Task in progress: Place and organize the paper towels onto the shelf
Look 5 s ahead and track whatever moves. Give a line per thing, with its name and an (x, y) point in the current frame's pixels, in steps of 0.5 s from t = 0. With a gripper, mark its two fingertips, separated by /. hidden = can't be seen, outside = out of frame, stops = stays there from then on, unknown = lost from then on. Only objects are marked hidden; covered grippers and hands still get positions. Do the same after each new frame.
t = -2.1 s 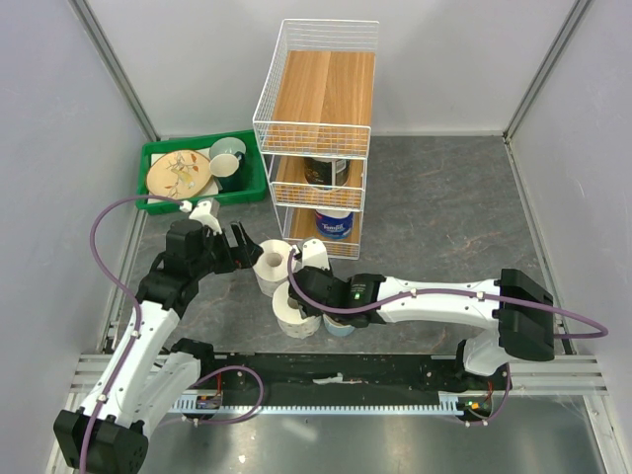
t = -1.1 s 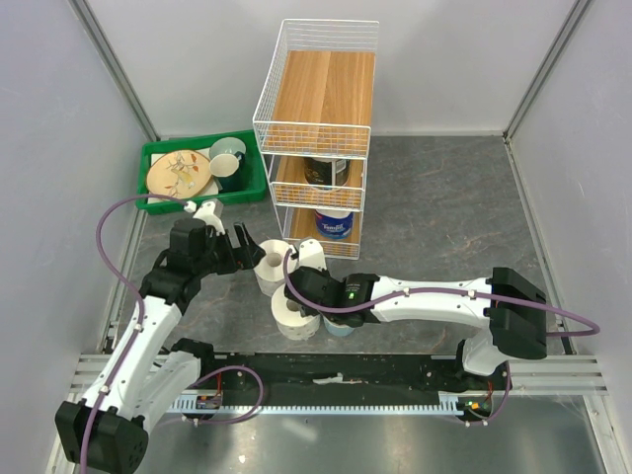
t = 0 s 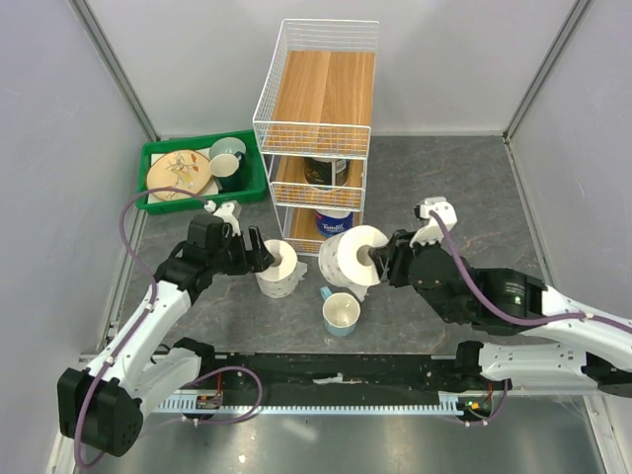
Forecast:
white patterned paper towel roll: (278, 269) (278, 269) (269, 268) (239, 242) (209, 190) (217, 131) (249, 89) (271, 64) (294, 58) (304, 67) (302, 80)
white patterned paper towel roll: (353, 257) (378, 255) (394, 249) (421, 227) (446, 187) (447, 144) (439, 106) (443, 71) (441, 53) (440, 57) (443, 65)
robot's left gripper: (247, 261)/(273, 259) (248, 262)/(271, 261) (251, 261)/(264, 260) (220, 234)/(234, 233) (172, 189)/(188, 188) (178, 121)/(195, 121) (211, 76)/(227, 76) (232, 52)/(247, 54) (257, 48)/(272, 50) (273, 57)/(288, 59) (272, 68)/(286, 70)
robot's right gripper: (371, 250)/(384, 248) (395, 249)/(409, 248) (407, 246)/(421, 246) (423, 232)/(437, 233) (475, 180)/(491, 184) (483, 137)/(502, 142) (442, 103)/(462, 106) (460, 67)/(479, 71) (453, 48)/(470, 50) (450, 51)/(467, 53) (457, 59)/(474, 61)

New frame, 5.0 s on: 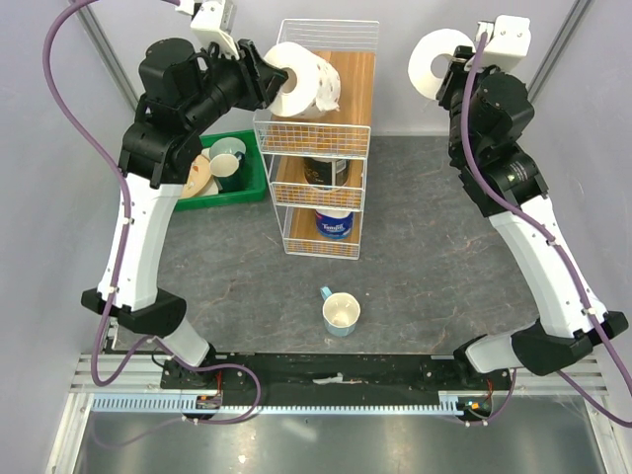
white patterned paper towel roll: (302, 81) (300, 85) (301, 86) (304, 87) (306, 88) (309, 90) (310, 92) (310, 94) (306, 98) stops
white patterned paper towel roll: (443, 65) (443, 70) (444, 71) (447, 73) (451, 75) (454, 77) (457, 78) (456, 74) (447, 52) (412, 40) (377, 42)
robot's left gripper: (271, 70)/(286, 73) (269, 74)/(283, 77) (272, 76)/(286, 79) (272, 75)/(288, 79) (276, 72)/(295, 77) (283, 68)/(308, 76) (287, 62)/(315, 69) (286, 58)/(315, 65) (253, 47)/(285, 56) (242, 74)/(275, 82) (236, 76)/(270, 85)
robot's right gripper: (456, 60)/(473, 63) (456, 64)/(473, 66) (456, 65)/(473, 67) (461, 67)/(478, 70) (465, 71)/(481, 73) (466, 74)/(482, 76) (471, 74)/(487, 77) (468, 69)/(485, 72) (465, 45)/(481, 48) (424, 33)/(439, 34) (397, 37)/(408, 36)

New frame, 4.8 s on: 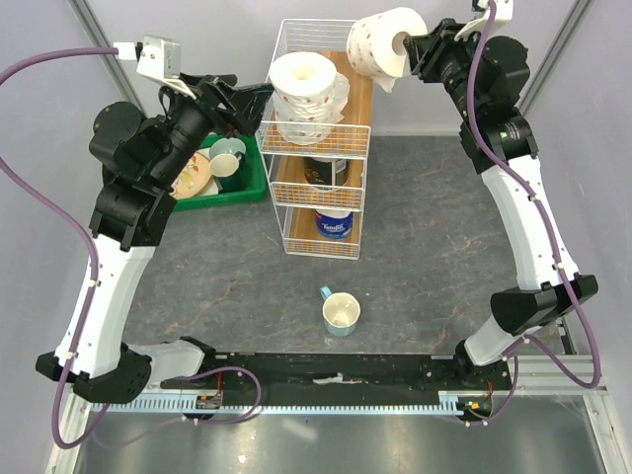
white patterned paper towel roll: (387, 43) (367, 41) (364, 44) (363, 49) (350, 51) (344, 51) (344, 51) (344, 51) (343, 51) (339, 52) (334, 53)
robot's left gripper: (237, 75)/(271, 84) (236, 78)/(270, 87) (236, 80)/(271, 89) (237, 81)/(271, 90) (239, 85)/(273, 94) (232, 89)/(267, 96) (201, 52)/(239, 53) (216, 63)/(250, 65) (229, 68)/(261, 74) (242, 71)/(271, 80) (253, 72)/(281, 82)
robot's right gripper: (408, 39)/(421, 39) (393, 35)/(403, 34) (389, 40)/(400, 39) (386, 42)/(399, 41) (387, 29)/(405, 27) (386, 33)/(408, 34) (391, 26)/(415, 32) (380, 40)/(403, 45) (375, 43)/(398, 46) (370, 45)/(392, 48) (364, 47)/(386, 50)

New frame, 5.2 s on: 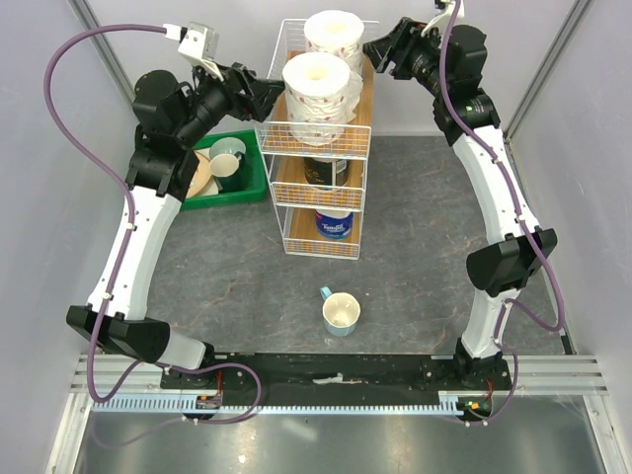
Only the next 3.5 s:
robot's left gripper: (256, 72)/(284, 82) (258, 72)/(285, 82) (222, 64)/(258, 71) (185, 128)/(223, 131) (205, 210)/(238, 211) (208, 237)/(241, 236) (206, 242)/(239, 240) (205, 242)/(238, 241)
robot's right gripper: (363, 48)/(385, 50) (363, 55)/(384, 57) (412, 54)/(442, 62) (447, 125)/(482, 136) (441, 203)/(475, 215) (442, 233)/(476, 244) stops

